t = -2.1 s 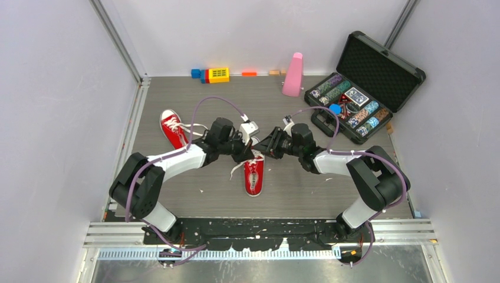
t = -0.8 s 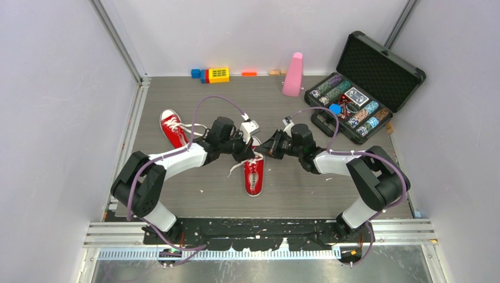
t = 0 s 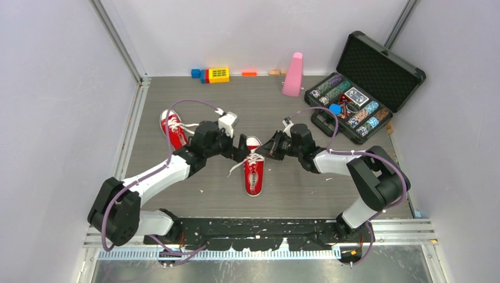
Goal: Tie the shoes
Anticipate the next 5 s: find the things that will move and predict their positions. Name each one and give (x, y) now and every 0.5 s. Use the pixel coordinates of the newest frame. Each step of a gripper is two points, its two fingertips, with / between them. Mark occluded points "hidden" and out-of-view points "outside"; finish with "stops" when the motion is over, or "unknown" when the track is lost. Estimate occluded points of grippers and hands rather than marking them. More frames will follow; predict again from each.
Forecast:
robot's left gripper: (232, 141)/(250, 151) (242, 144)/(251, 141) (248, 154)/(256, 151) (250, 153)/(258, 148) (247, 146)/(254, 141) (253, 153)/(259, 150) (256, 149)/(257, 149) stops

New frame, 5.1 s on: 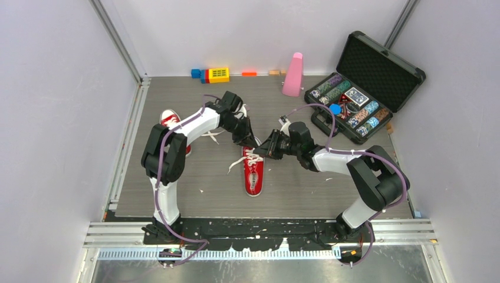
robot's left gripper: (258, 148)/(258, 148) (258, 148)/(259, 148) (250, 145)/(252, 144) (243, 148)/(255, 142) (243, 142)/(250, 137) (244, 139)/(250, 135) (246, 132)/(246, 132) (235, 135)/(235, 135) (234, 152)/(234, 152) (243, 167)/(243, 167) (247, 172)/(247, 172)

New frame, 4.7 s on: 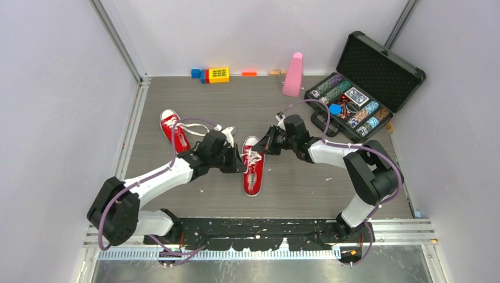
robot's left gripper: (246, 169)/(246, 169) (245, 173)/(246, 173) (225, 174)/(237, 173) (231, 149)/(242, 151) (247, 141)/(254, 145) (251, 145)/(254, 149) (250, 147)/(252, 149) (248, 148)/(248, 148) (248, 147)/(248, 147) stops

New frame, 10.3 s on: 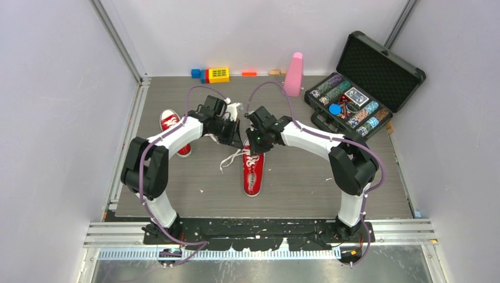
robot's left gripper: (243, 147)/(243, 147) (242, 148)/(242, 148) (242, 148)/(242, 148) (241, 149)/(241, 149) (240, 149)/(240, 149) (240, 149)/(240, 149) (240, 149)/(241, 149) (241, 149)/(241, 149) (241, 149)/(241, 149) (239, 153)/(239, 153) (241, 159)/(241, 159)
robot's right gripper: (252, 155)/(255, 154) (252, 154)/(252, 154) (253, 152)/(253, 152) (253, 148)/(253, 148) (254, 146)/(255, 146) (250, 148)/(259, 145) (247, 152)/(259, 148) (250, 154)/(255, 152) (252, 153)/(252, 153) (253, 151)/(253, 151) (250, 150)/(250, 150)

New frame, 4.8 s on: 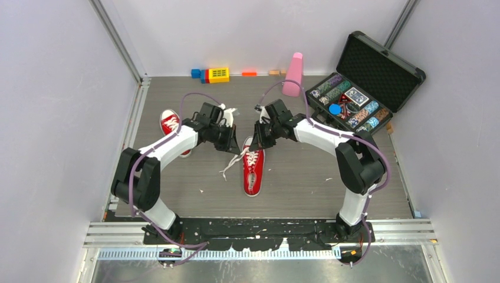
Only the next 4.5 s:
robot's left gripper: (240, 153)/(240, 153) (247, 162)/(247, 162) (245, 159)/(245, 159) (241, 149)/(241, 149) (241, 151)/(241, 151) (242, 152)/(242, 152) (243, 153)/(243, 153) (242, 153)/(242, 153) (238, 156)/(238, 156) (236, 158)/(237, 158)

